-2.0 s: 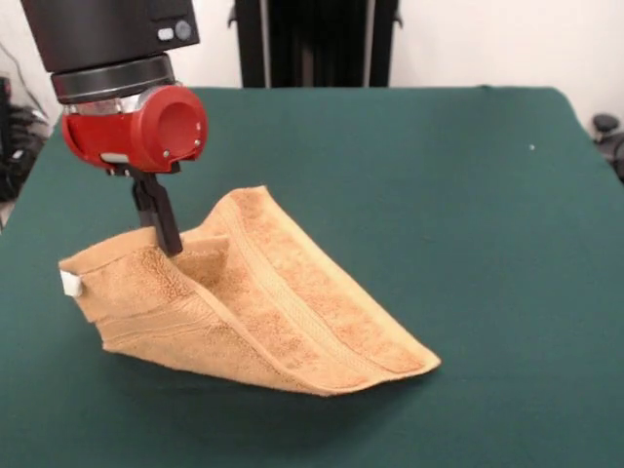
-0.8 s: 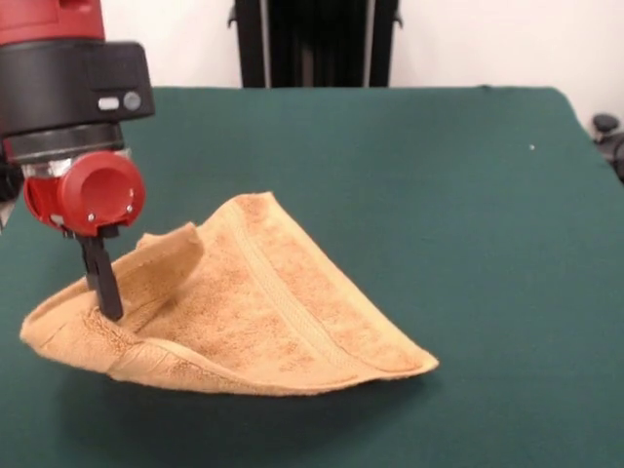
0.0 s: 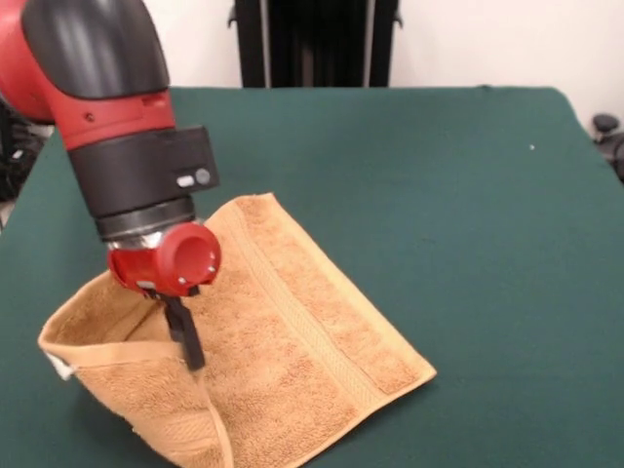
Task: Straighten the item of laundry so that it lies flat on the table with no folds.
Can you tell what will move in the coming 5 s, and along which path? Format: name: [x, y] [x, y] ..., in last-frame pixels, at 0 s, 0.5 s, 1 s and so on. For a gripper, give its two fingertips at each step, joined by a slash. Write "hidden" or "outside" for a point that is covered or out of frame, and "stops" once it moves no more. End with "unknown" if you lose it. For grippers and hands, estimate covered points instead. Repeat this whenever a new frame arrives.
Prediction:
orange towel: [232, 340] [240, 343] [238, 347] [244, 357] [236, 369] [223, 376] [217, 381] [219, 381] stops
gripper: [184, 365]/[184, 365] [226, 379]/[226, 379] [206, 410]/[206, 410] [152, 451]/[152, 451] outside outside outside outside outside outside [130, 388]/[73, 391]

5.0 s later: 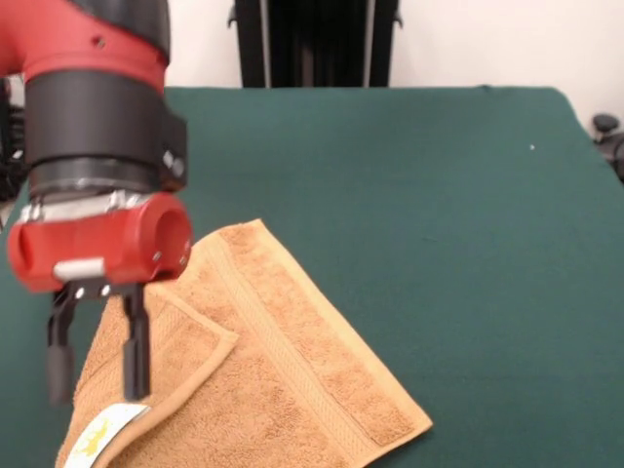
gripper: [116, 407]/[59, 410] [182, 339]/[123, 340] [177, 317]/[116, 314] [149, 301]/[92, 295] [127, 288]/[72, 281] [73, 285]/[20, 280] [78, 278]/[27, 275] [126, 273]/[75, 273] [222, 227]/[175, 231] [246, 204]/[217, 207] [236, 204]/[236, 204]

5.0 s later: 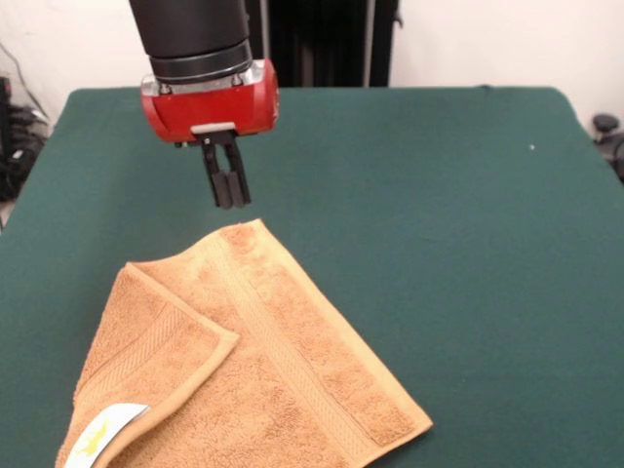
orange towel: [223, 381] [223, 381] [223, 381] [223, 381] [223, 381] [223, 381] [223, 381] [223, 383] [223, 383] [223, 381] [233, 347]
gripper: [238, 203]/[238, 203] [252, 208]/[252, 208] [275, 239]/[275, 239] [269, 254]/[269, 254] [276, 259]/[276, 259] [272, 274]/[272, 274] [272, 279]/[272, 279] [271, 281]/[271, 281] [270, 282]/[270, 282] [270, 281]/[270, 281] [267, 251]/[267, 251]

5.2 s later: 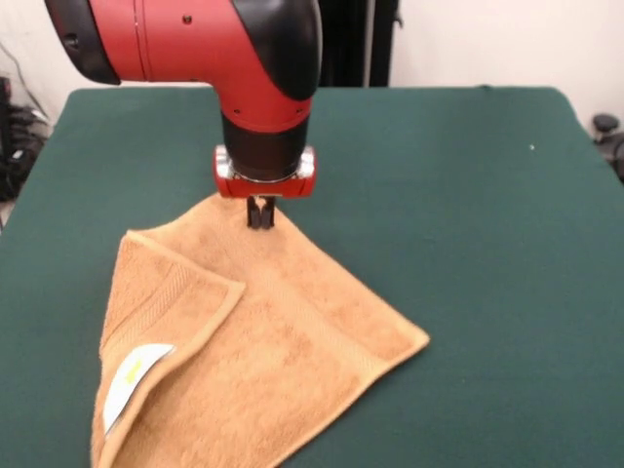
orange towel: [237, 332] [242, 316] [242, 315] [244, 309] [249, 295] stops
gripper: [265, 230]/[265, 230] [266, 198]/[266, 198] [266, 197]/[266, 197] [268, 193]/[268, 193] [282, 165]/[282, 165] [296, 129]/[296, 129] [289, 105]/[289, 105] [283, 105]/[283, 105] [266, 156]/[266, 156] [251, 206]/[251, 206] [254, 234]/[212, 232]

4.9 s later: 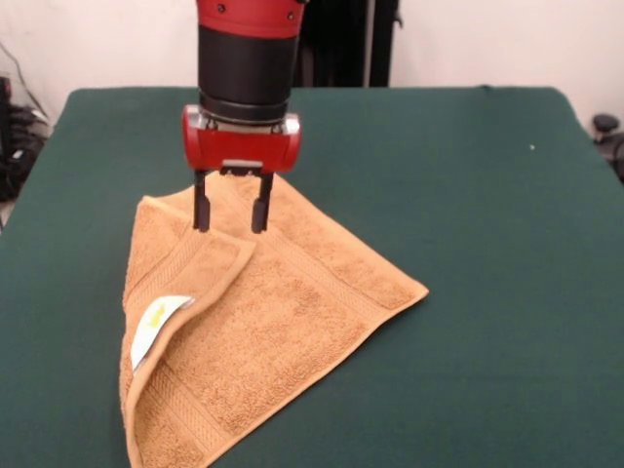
gripper: [254, 234]/[212, 232] [245, 239]/[205, 238] [236, 242]/[196, 240] [240, 246]/[201, 244] [233, 246]/[194, 244] [234, 247]/[195, 245] [223, 247]/[185, 245] [220, 250]/[182, 248] [220, 255]/[183, 253] [220, 256]/[183, 254] [207, 255]/[204, 255]

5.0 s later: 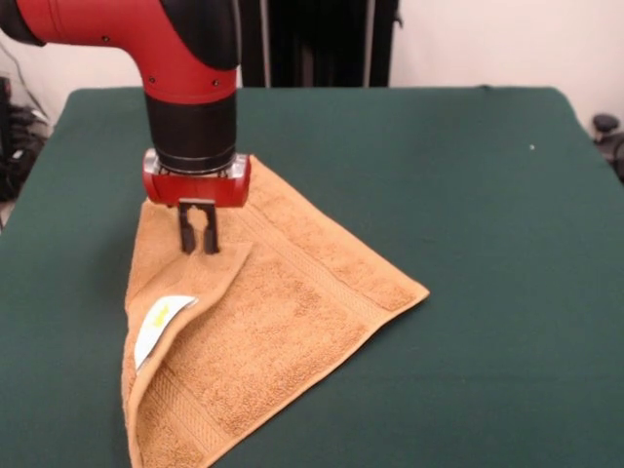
orange towel: [250, 296] [249, 296] [248, 296] [241, 299] [234, 303] [234, 303] [232, 302] [225, 304] [213, 305] stops
gripper: [213, 255]/[194, 255] [205, 255]/[205, 255] [196, 252]/[196, 252] [159, 249]/[159, 249] [145, 263]/[145, 263] [145, 256]/[145, 256] [172, 224]/[172, 224] [121, 233]/[121, 233] [59, 254]/[59, 254] stops

